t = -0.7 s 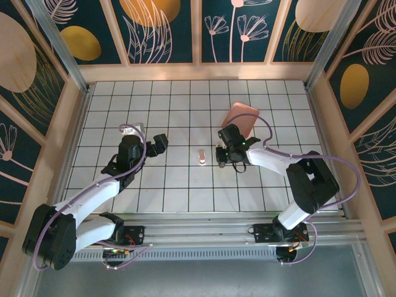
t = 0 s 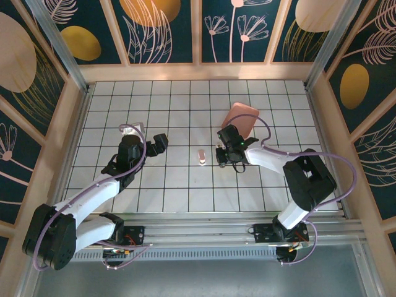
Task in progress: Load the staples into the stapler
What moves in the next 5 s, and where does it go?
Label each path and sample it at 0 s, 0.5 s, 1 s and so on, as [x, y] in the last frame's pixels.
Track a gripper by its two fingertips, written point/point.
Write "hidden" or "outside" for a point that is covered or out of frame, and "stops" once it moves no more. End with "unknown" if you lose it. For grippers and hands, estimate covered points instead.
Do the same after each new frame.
robot's left gripper: [144, 139]/[163, 135] [144, 139]/[163, 135] [144, 139]/[163, 135] [145, 138]/[164, 134] [158, 130]/[176, 129] [205, 129]/[218, 135] [218, 138]/[227, 144] [221, 144]/[228, 148] [222, 149]/[228, 154] [222, 153]/[228, 157] [221, 154]/[229, 160]
robot's right gripper: [221, 157]/[223, 157] [221, 157]/[224, 157] [221, 158]/[224, 158] [220, 159]/[225, 158] [223, 150]/[229, 150] [230, 165]/[235, 168] [227, 166]/[230, 169] [226, 168]/[229, 171] [226, 167]/[229, 170] [229, 162]/[233, 165] [232, 161]/[236, 166]

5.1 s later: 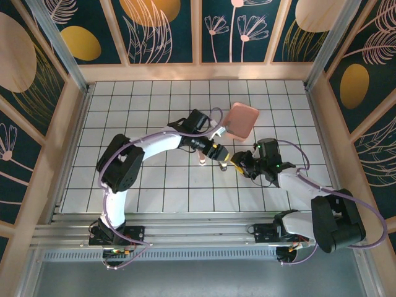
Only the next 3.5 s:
robot's left gripper: [218, 151]/[227, 156] [202, 139]/[213, 142] [201, 140]/[213, 143] [197, 138]/[210, 141] [157, 118]/[178, 118] [98, 137]/[121, 129] [101, 140]/[123, 133] [99, 140]/[121, 133]
robot's right gripper: [231, 160]/[236, 166] [226, 159]/[231, 165] [224, 165]/[228, 169] [224, 165]/[227, 169] [235, 139]/[244, 146] [265, 133]/[283, 141] [269, 136]/[289, 141] [265, 136]/[285, 139]

